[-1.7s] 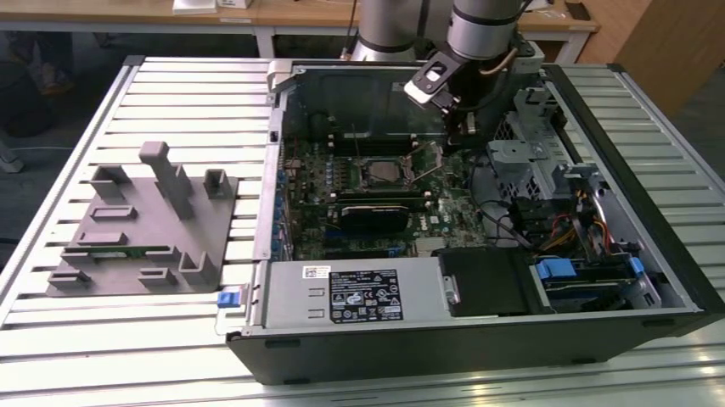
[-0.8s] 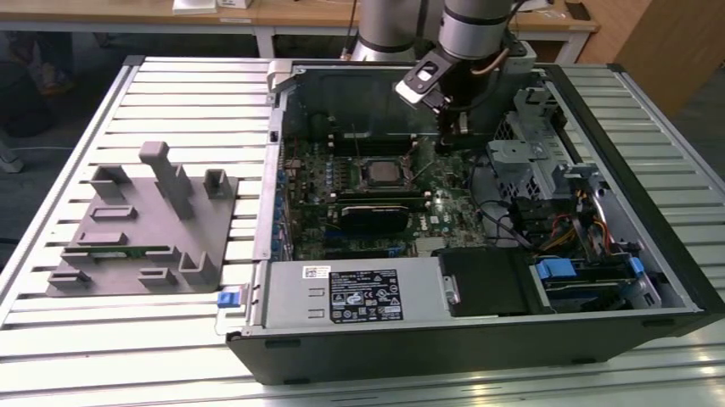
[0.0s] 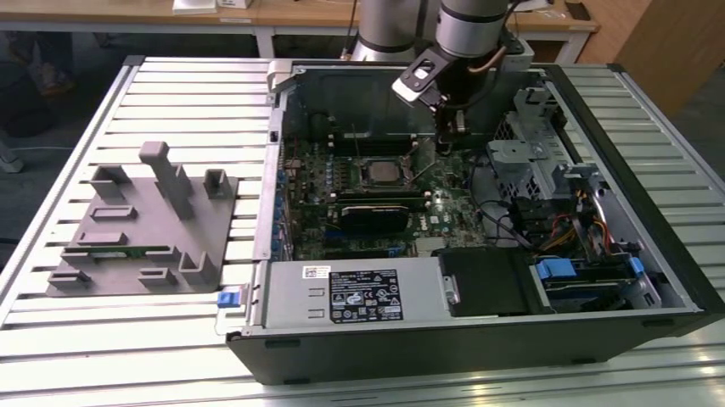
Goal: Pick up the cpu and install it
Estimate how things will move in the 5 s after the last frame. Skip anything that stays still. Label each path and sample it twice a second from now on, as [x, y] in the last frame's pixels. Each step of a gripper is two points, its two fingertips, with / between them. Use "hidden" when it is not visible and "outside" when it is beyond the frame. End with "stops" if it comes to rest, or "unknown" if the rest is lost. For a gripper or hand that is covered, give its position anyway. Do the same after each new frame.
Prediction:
metal CPU socket retention frame: [420, 158] [419, 158] [419, 158] [418, 157] [417, 157] [415, 157] [413, 156] [410, 155] [407, 155] [404, 155] [391, 166]
robot gripper: [435, 153]/[441, 153] [434, 152]/[440, 152] [433, 152]/[439, 152] [432, 151]/[437, 151] [431, 150]/[436, 150] [429, 150]/[435, 150] [427, 150]/[433, 150] [423, 150]/[429, 150] [419, 150]/[425, 150] [416, 150]/[421, 150] [413, 151]/[418, 151]

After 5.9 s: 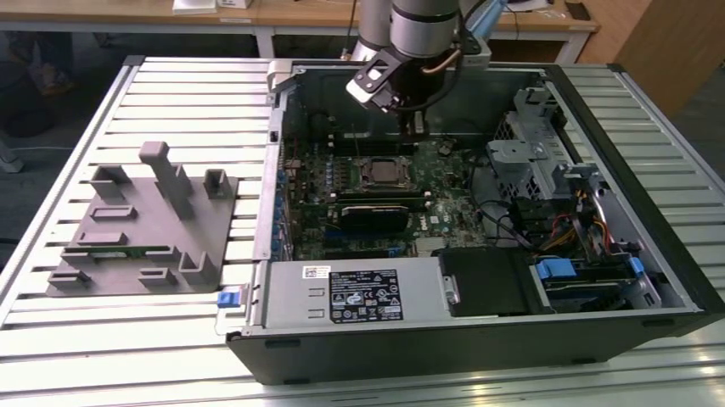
robot gripper: [402, 153]/[408, 153] [396, 153]/[402, 153] [393, 154]/[398, 154] [391, 154]/[397, 154] [390, 154]/[395, 154] [385, 154]/[391, 154] [380, 155]/[386, 155] [375, 157]/[381, 157] [373, 160]/[378, 160] [372, 164]/[377, 164] [372, 168]/[377, 168]

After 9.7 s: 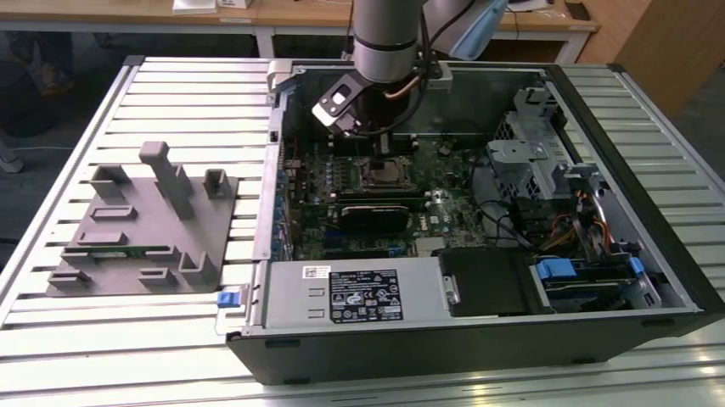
robot gripper: [375, 168]/[381, 168] [378, 168]/[383, 168] [380, 168]/[385, 168] [380, 168]/[386, 168] [381, 168]/[387, 168] [382, 167]/[387, 167] [382, 166]/[387, 166] [382, 164]/[388, 164] [383, 162]/[389, 162] [383, 157]/[389, 157] [384, 151]/[390, 151]

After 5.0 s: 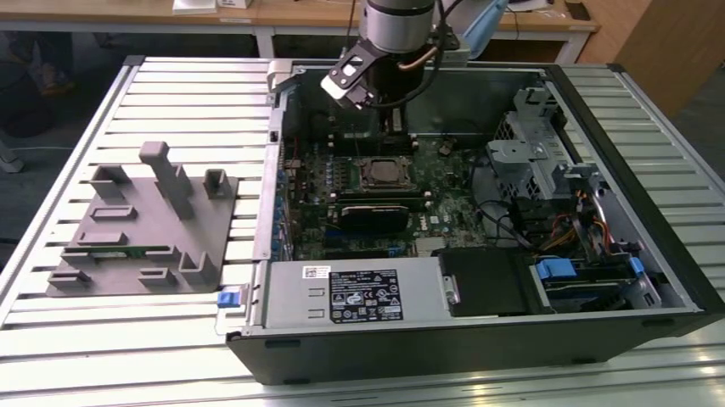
robot gripper: [384, 151]/[390, 151] [385, 141]/[391, 141] [386, 135]/[392, 135] stops

